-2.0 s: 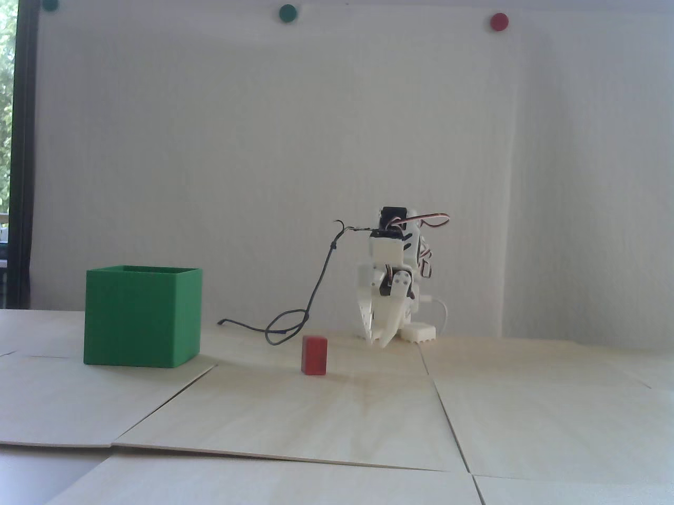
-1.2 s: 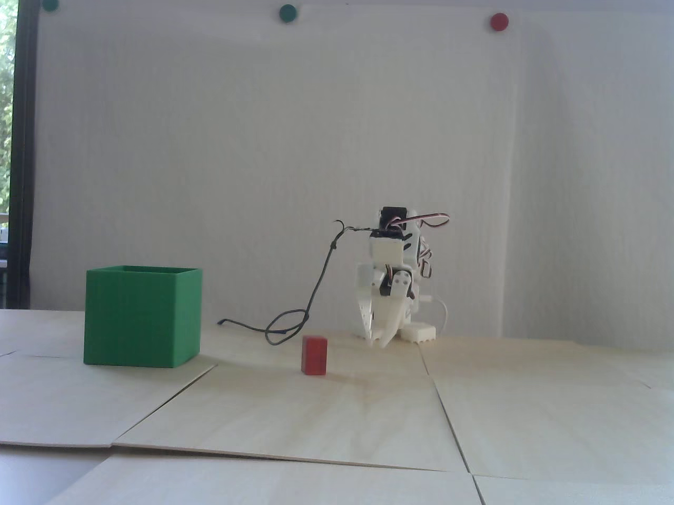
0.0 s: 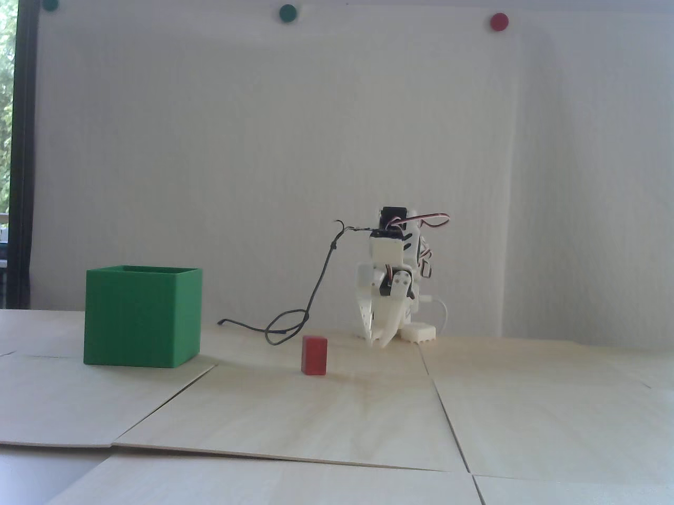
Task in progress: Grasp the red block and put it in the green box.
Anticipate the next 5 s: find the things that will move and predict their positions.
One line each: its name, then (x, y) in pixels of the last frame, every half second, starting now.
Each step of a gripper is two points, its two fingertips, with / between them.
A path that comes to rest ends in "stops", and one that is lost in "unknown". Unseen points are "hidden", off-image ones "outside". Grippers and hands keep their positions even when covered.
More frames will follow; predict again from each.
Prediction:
gripper: (386, 338)/(386, 338) (386, 338)/(386, 338) (386, 331)/(386, 331) (387, 292)/(386, 289) (365, 267)/(363, 265) (353, 309)/(350, 308) (378, 318)/(375, 318) (394, 317)/(392, 317) (365, 299)/(363, 299) (371, 316)/(369, 316) (367, 299)/(364, 299)

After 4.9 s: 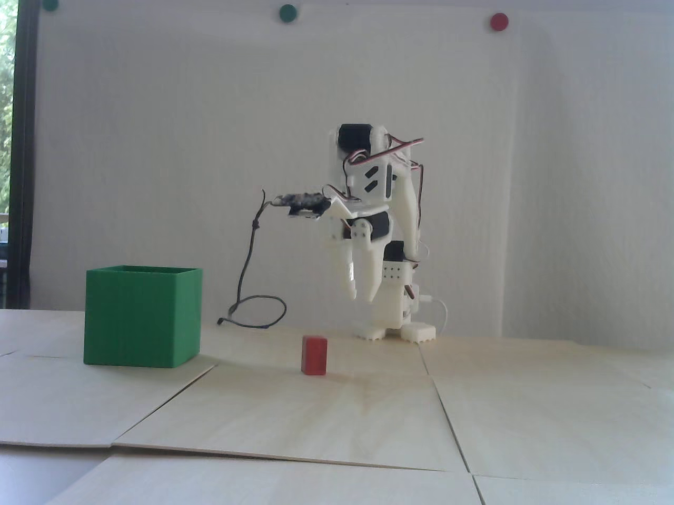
gripper: (367, 301)/(365, 301) (367, 305)/(365, 305) (369, 323)/(367, 322) (369, 347)/(366, 346) (353, 304)/(343, 300) (355, 294)/(344, 291) (355, 315)/(337, 314) (366, 325)/(350, 328) (362, 317)/(341, 323) (322, 312)/(292, 311) (319, 344)/(288, 346)

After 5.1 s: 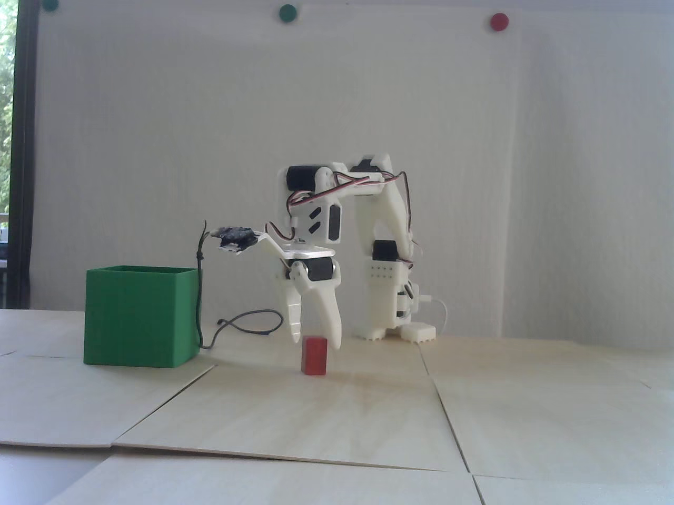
gripper: (319, 345)/(288, 347) (322, 347)/(292, 348) (313, 348)/(282, 345) (312, 369)/(280, 371) (313, 369)/(290, 370) (312, 364)/(294, 366) (309, 364)/(283, 367) (294, 362)/(261, 365) (294, 361)/(265, 366) (284, 351)/(255, 358) (268, 335)/(237, 339)

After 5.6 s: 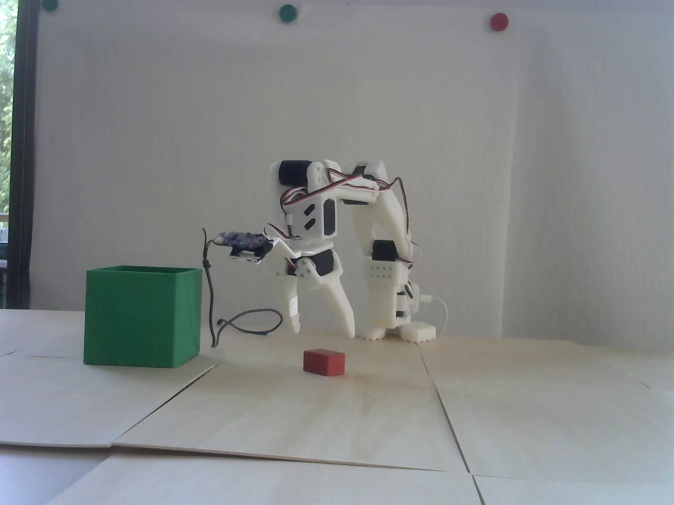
red block: (324, 362) (324, 362) (324, 362) (324, 362) (325, 362) (327, 363) (299, 306) (257, 242) (207, 188) (197, 227) (191, 218)
gripper: (321, 337)/(300, 346) (350, 343)/(335, 353) (352, 371)/(335, 385) (343, 368)/(322, 379) (335, 365)/(312, 371) (339, 371)/(328, 374) (319, 345)/(307, 348) (271, 228)/(255, 220) (220, 204)/(206, 195) (210, 241)/(195, 234) (210, 232)/(194, 224)

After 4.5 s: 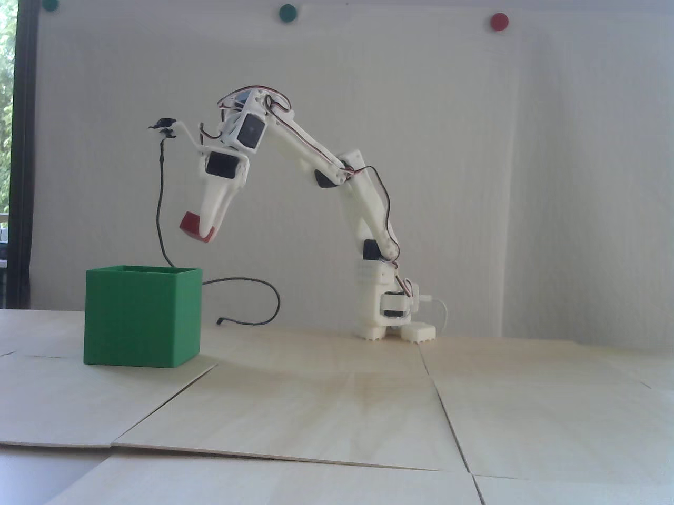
red block: (197, 227) (191, 218) (170, 226) hidden hidden hidden hidden hidden hidden hidden hidden
gripper: (210, 241)/(195, 234) (210, 232)/(194, 224) (186, 238)/(170, 229) (182, 239)/(162, 227) (201, 246)/(200, 246) (289, 213)/(289, 213) (365, 270)/(365, 270) (381, 284)/(381, 284) (380, 323)/(380, 323) (384, 337)/(384, 337) (384, 337)/(384, 337)

